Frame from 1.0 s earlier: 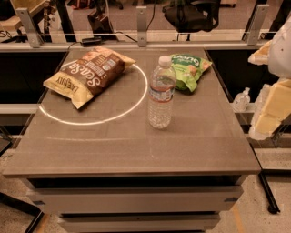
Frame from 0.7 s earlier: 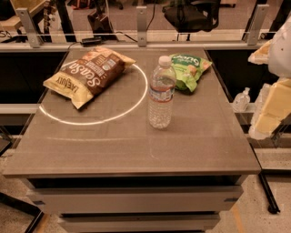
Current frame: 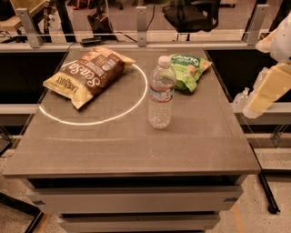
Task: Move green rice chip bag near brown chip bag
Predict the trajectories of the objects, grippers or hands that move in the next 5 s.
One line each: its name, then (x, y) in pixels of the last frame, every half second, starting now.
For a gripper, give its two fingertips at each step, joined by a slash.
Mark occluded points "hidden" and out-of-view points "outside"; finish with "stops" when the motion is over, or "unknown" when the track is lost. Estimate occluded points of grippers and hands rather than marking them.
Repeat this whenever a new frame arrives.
white gripper with yellow fingers: (249, 116)/(246, 109) (240, 103)/(237, 98) (230, 95)/(228, 91) (221, 91)/(219, 87) (211, 86)/(210, 83) (200, 83)/(198, 79) (191, 81)/(190, 77) (182, 81)/(181, 77) (170, 86)/(170, 79) (169, 87)/(169, 79) (168, 83)/(169, 78)

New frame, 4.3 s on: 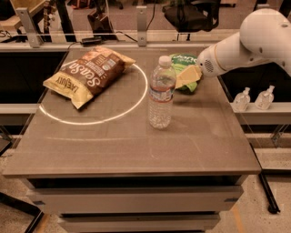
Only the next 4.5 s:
green rice chip bag: (188, 71) (185, 71) (182, 70) (179, 69) (176, 68) (165, 61) (156, 53) (147, 52) (140, 52) (131, 55)
white gripper with yellow fingers: (169, 88)/(169, 80) (168, 84)/(169, 78) (168, 81)/(168, 76) (168, 78)/(168, 74) (167, 75)/(168, 72) (163, 62)/(163, 60) (155, 52)/(153, 49) (147, 51)/(145, 47) (140, 51)/(138, 47) (131, 53)/(129, 50)

